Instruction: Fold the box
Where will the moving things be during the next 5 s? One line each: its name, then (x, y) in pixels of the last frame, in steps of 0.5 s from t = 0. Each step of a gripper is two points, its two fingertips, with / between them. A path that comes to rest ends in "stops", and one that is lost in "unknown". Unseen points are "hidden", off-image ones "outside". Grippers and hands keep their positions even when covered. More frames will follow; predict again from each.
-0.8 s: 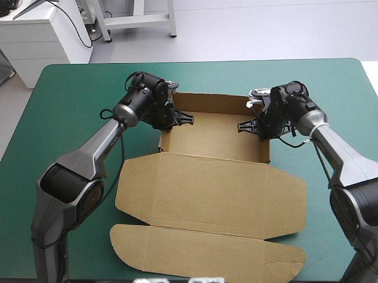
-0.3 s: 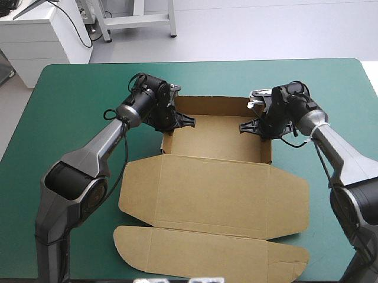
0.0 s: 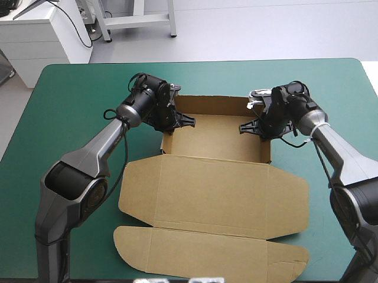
brown cardboard box: (214, 193) (213, 190) (213, 190) (213, 190) (213, 190) (223, 170) (285, 131) (318, 131) (322, 143) stops
left gripper: (168, 133)/(171, 133) (154, 129)/(181, 134) (148, 103)/(168, 111) (127, 133)/(137, 144) (103, 176)/(102, 190) (88, 203)/(84, 215) (85, 208)/(81, 219) (85, 208)/(81, 218) (86, 208)/(82, 218) (90, 210)/(85, 221) (93, 213)/(89, 224)
right gripper: (262, 140)/(266, 140) (250, 137)/(276, 137) (251, 120)/(279, 122) (253, 131)/(277, 132) (256, 148)/(274, 148) (266, 133)/(274, 132) (339, 103)/(343, 104) (368, 105)/(377, 109) (365, 115)/(377, 121) outside (318, 106)/(367, 132)

